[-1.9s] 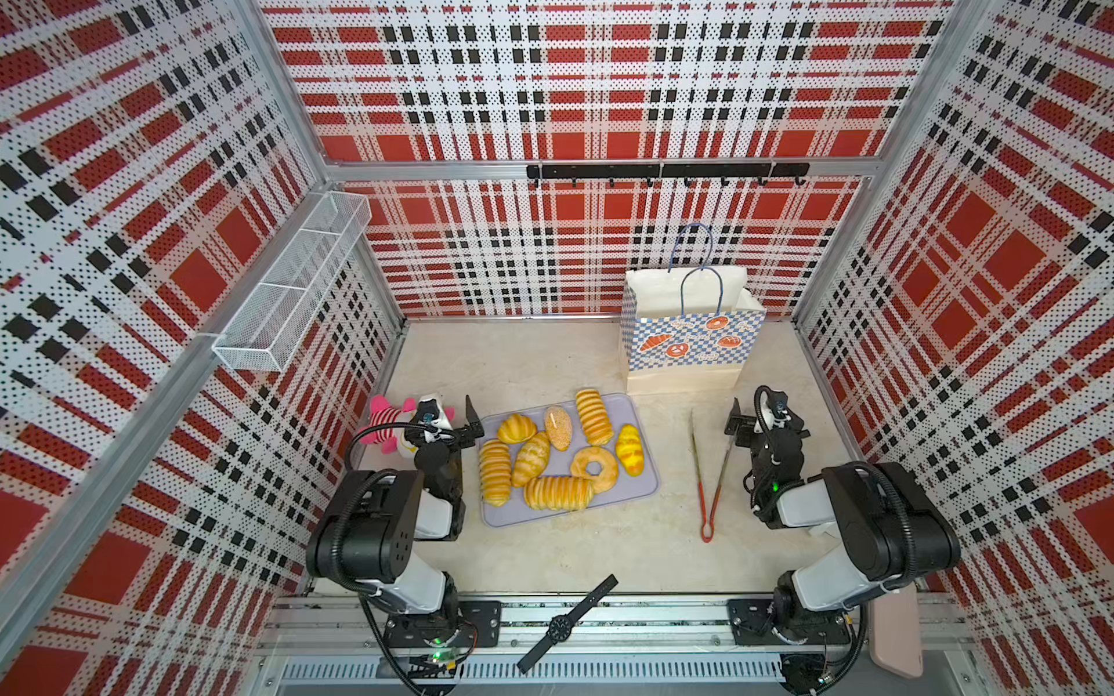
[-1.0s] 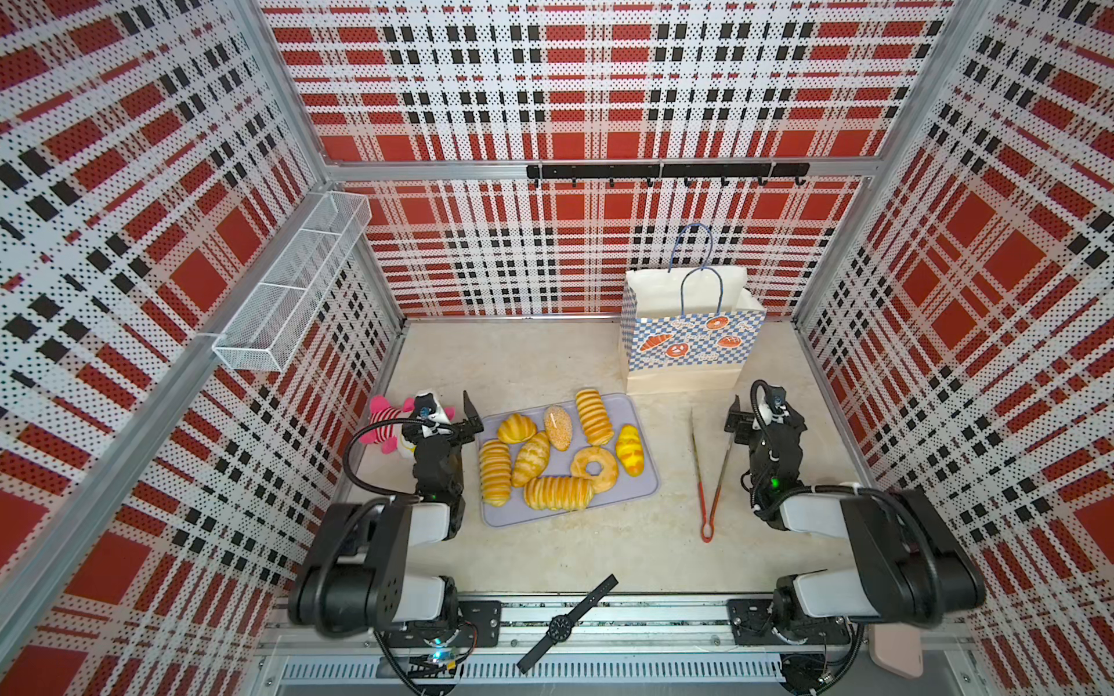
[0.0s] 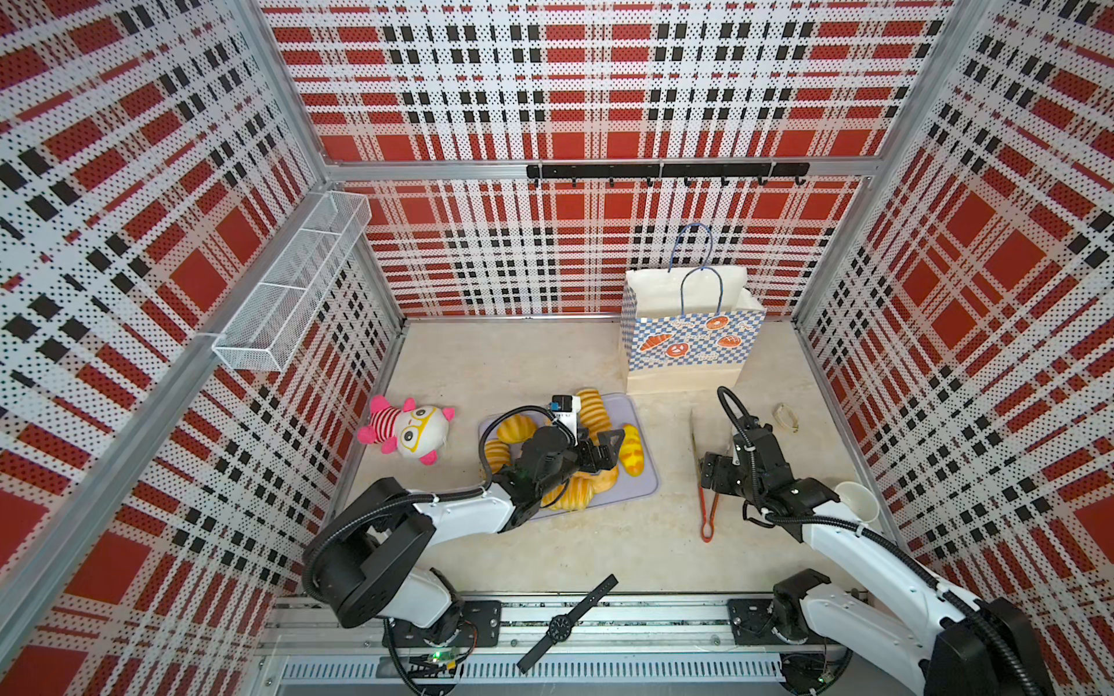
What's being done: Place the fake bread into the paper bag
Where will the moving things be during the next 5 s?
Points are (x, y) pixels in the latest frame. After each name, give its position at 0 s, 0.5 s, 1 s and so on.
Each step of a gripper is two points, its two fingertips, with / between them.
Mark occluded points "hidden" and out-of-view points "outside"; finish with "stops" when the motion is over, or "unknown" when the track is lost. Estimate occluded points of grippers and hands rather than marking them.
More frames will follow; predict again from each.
red-handled metal tongs: (710, 468) (710, 468) (710, 468) (710, 468) (705, 467) (699, 466) (694, 466) (691, 466) (691, 466) (689, 465) (694, 445)
robot's left gripper: (589, 431)/(624, 434) (617, 442)/(647, 451) (622, 444)/(652, 455) (622, 443)/(652, 454) (621, 439)/(651, 450) (619, 435)/(650, 447) (625, 445)/(655, 459) stops
robot's right gripper: (701, 464)/(738, 471) (697, 484)/(733, 491) (696, 483)/(728, 487) (695, 481)/(722, 484) (707, 471)/(719, 473) (702, 477)/(732, 483) (697, 486)/(725, 490) (687, 486)/(718, 487) (686, 495)/(714, 494) (687, 486)/(702, 485) (697, 472)/(703, 472)

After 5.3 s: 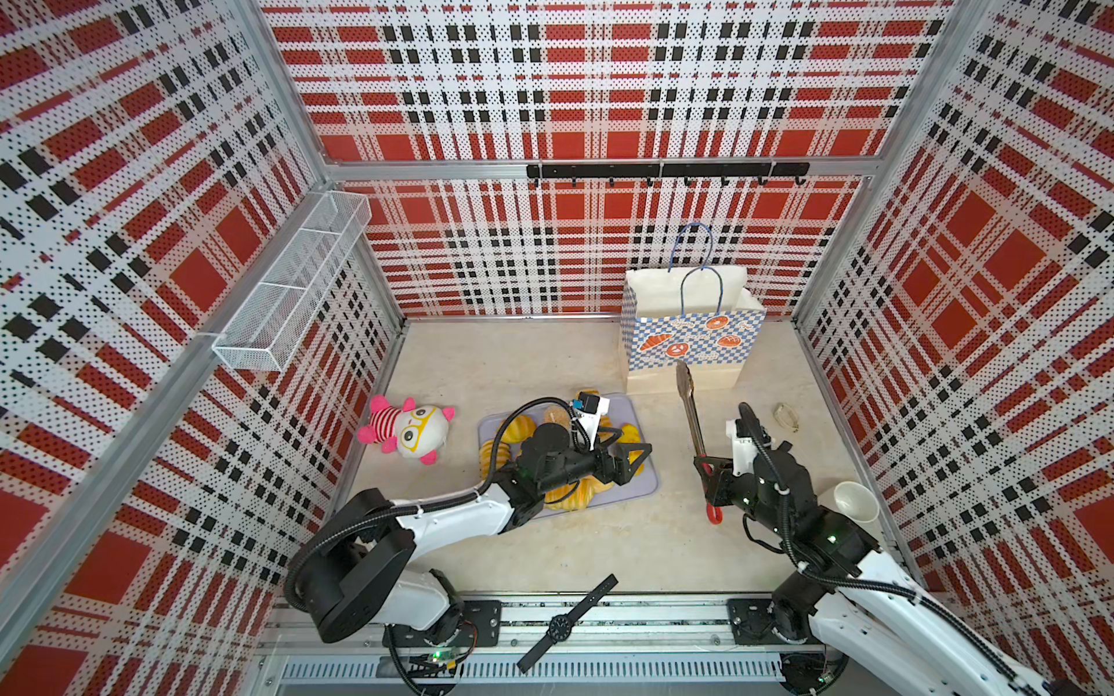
red-handled metal tongs: (696, 435) (656, 427) (618, 425) (616, 423) (614, 418) (610, 418) (619, 417) (629, 412) (651, 426) (664, 454) (670, 462)
robot's left gripper: (622, 433)/(650, 449) (606, 437)/(625, 462) (608, 435)/(619, 457) (628, 431)/(632, 442) (633, 432)/(634, 436) (629, 433)/(630, 437) (636, 440)/(637, 444) (588, 410)/(611, 437) (563, 420)/(601, 433) (560, 424)/(600, 432) (553, 422)/(593, 428)
robot's right gripper: (695, 462)/(700, 461) (645, 465)/(647, 462) (630, 461)/(630, 458) (627, 462)/(626, 458) (631, 469)/(627, 455) (623, 483)/(621, 461) (612, 474)/(612, 469) (624, 445)/(626, 442) (652, 465)/(656, 463) (666, 491)/(670, 489) (676, 495)/(680, 493)

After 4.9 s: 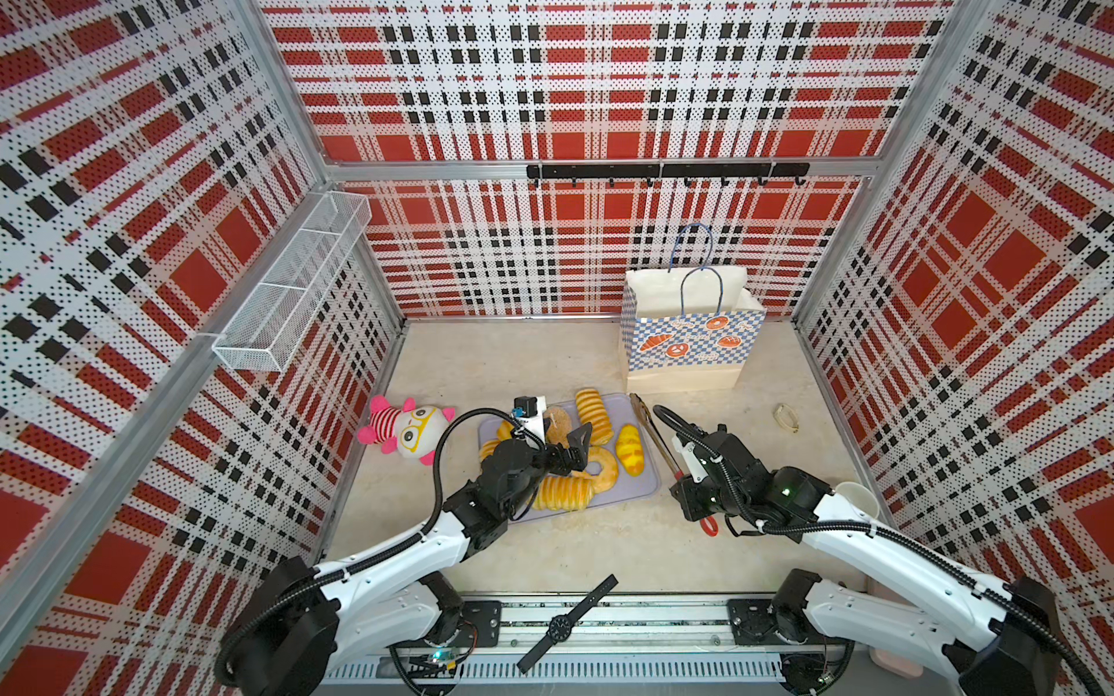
red-handled metal tongs: (668, 459) (679, 473) (675, 482) (668, 487) (666, 487) (669, 442) (674, 380) (676, 337) (673, 332) stops
yellow twisted bread roll: (630, 449) (630, 449) (630, 449) (630, 449) (632, 447) (637, 389) (643, 310) (648, 261) (650, 273) (653, 278) (657, 278)
robot's left gripper: (551, 421)/(592, 427) (559, 429)/(598, 436) stops
robot's right gripper: (672, 493)/(677, 491) (683, 507)/(692, 504) (681, 514)/(693, 510) (676, 524)/(689, 519) (675, 523)/(689, 518) (674, 519)/(682, 516) (682, 469)/(688, 466) (676, 363)/(683, 361) stops

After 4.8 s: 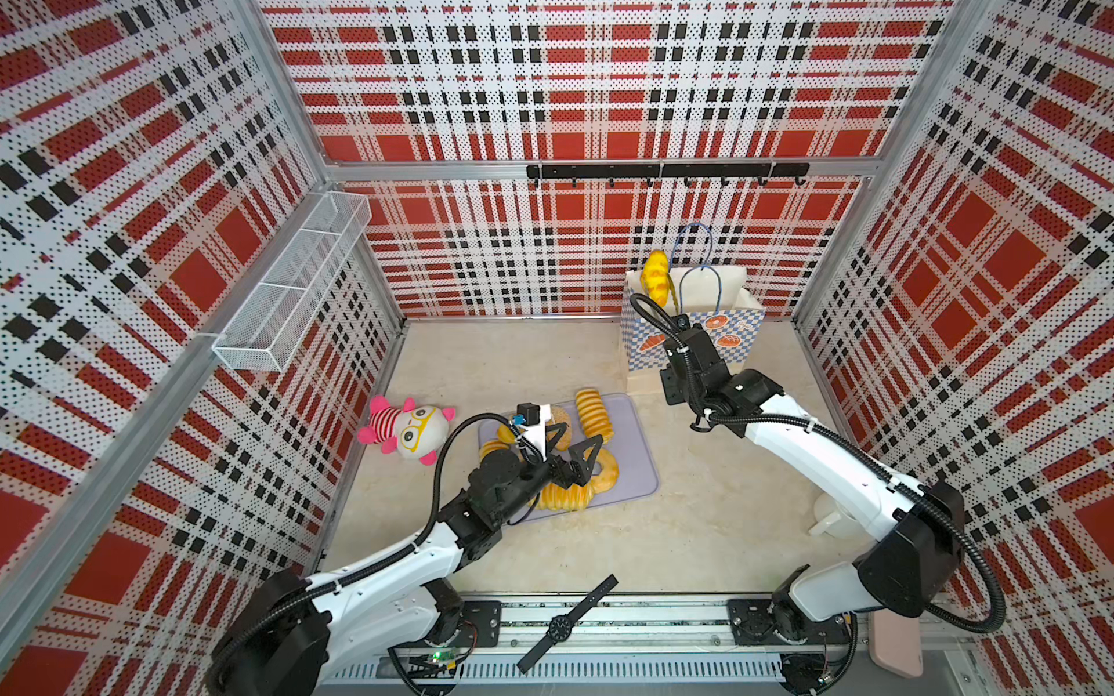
red-handled metal tongs: (672, 329) (672, 329) (672, 329) (677, 332) (658, 412) (654, 440) (651, 441) (642, 440) (635, 443) stops
robot's left gripper: (566, 426)/(602, 439) (566, 426)/(601, 439) (566, 425)/(601, 438) (554, 421)/(590, 429) (547, 431)/(583, 430) stops
robot's right gripper: (676, 370)/(690, 367) (676, 370)/(690, 367) (676, 370)/(689, 367) (678, 369)/(689, 366) (666, 445)/(676, 440) (662, 471)/(675, 466) (657, 475)/(669, 469) (649, 471)/(661, 465) (641, 472)/(654, 466) stops

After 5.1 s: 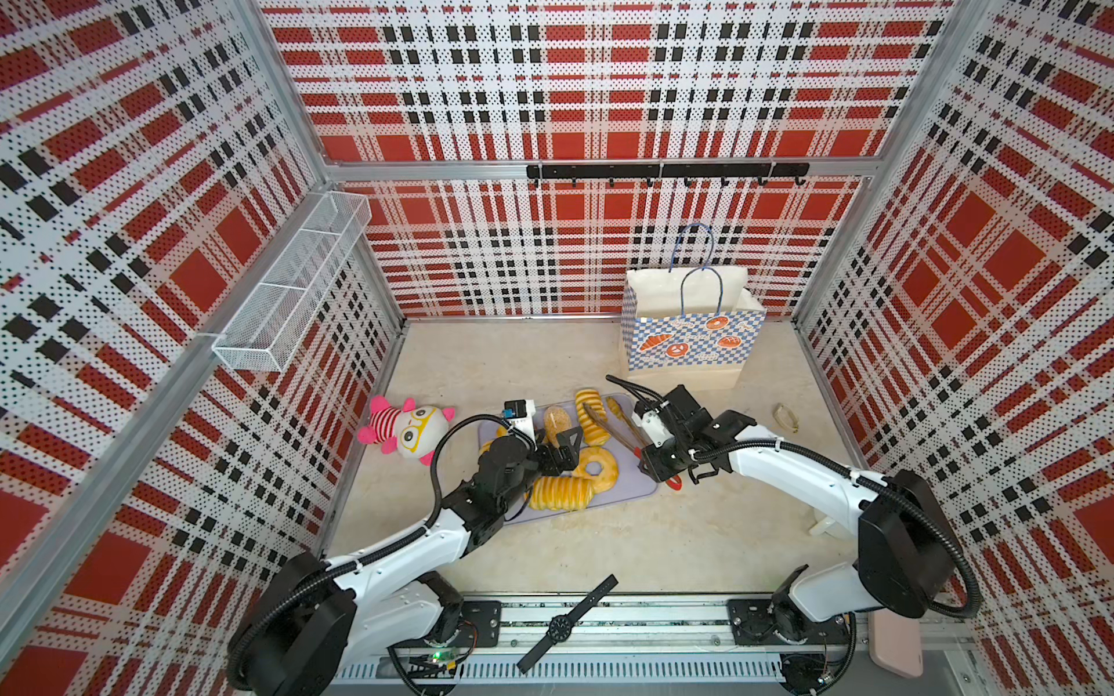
red-handled metal tongs: (632, 440) (628, 445) (630, 447) (655, 401) (674, 354) (676, 339) (678, 323) (678, 322) (676, 324) (674, 337) (667, 361)
ridged long bread loaf: (592, 416) (592, 418) (594, 419) (614, 359) (641, 305) (651, 289) (661, 273) (662, 272) (660, 275) hidden hidden
robot's right gripper: (640, 469)/(652, 463) (638, 474)/(650, 468) (642, 475)/(649, 472) (665, 442)/(672, 438) (687, 397)/(694, 394) (689, 369)/(697, 367) (688, 361)/(696, 360) (680, 356)/(690, 354) (677, 360)/(692, 357) (676, 363)/(691, 360) (676, 391)/(689, 388)

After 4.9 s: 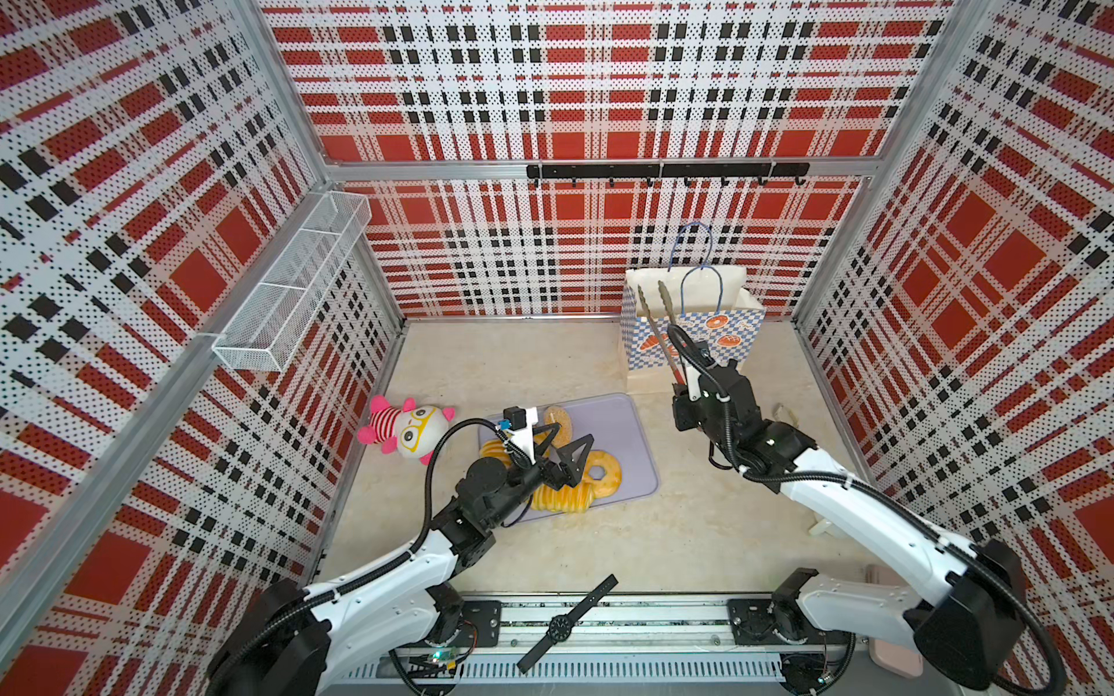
red-handled metal tongs: (672, 351) (649, 397) (627, 442) (617, 441) (613, 444) (609, 451) (604, 458) (601, 455) (608, 438) (650, 385) (679, 353)
oval tan bread bun: (557, 426) (557, 426) (557, 426) (557, 426) (557, 426) (557, 426) (556, 426) (556, 426) (562, 400) (610, 328) (655, 292)
robot's left gripper: (559, 426)/(592, 439) (546, 424)/(582, 429) (521, 434)/(558, 431) (518, 447)/(556, 443) (520, 446)/(558, 443) (521, 446)/(559, 443) (522, 446)/(560, 443) (523, 446)/(560, 444) (523, 445)/(560, 443) (526, 442)/(561, 446) (544, 444)/(577, 458)
robot's right gripper: (676, 386)/(688, 383) (667, 424)/(678, 420) (639, 471)/(649, 467) (625, 472)/(635, 468) (620, 475)/(630, 472) (618, 483)/(628, 480) (611, 489)/(620, 486) (606, 486)/(614, 483) (617, 469)/(623, 466) (653, 430)/(660, 426) (682, 399)/(691, 397)

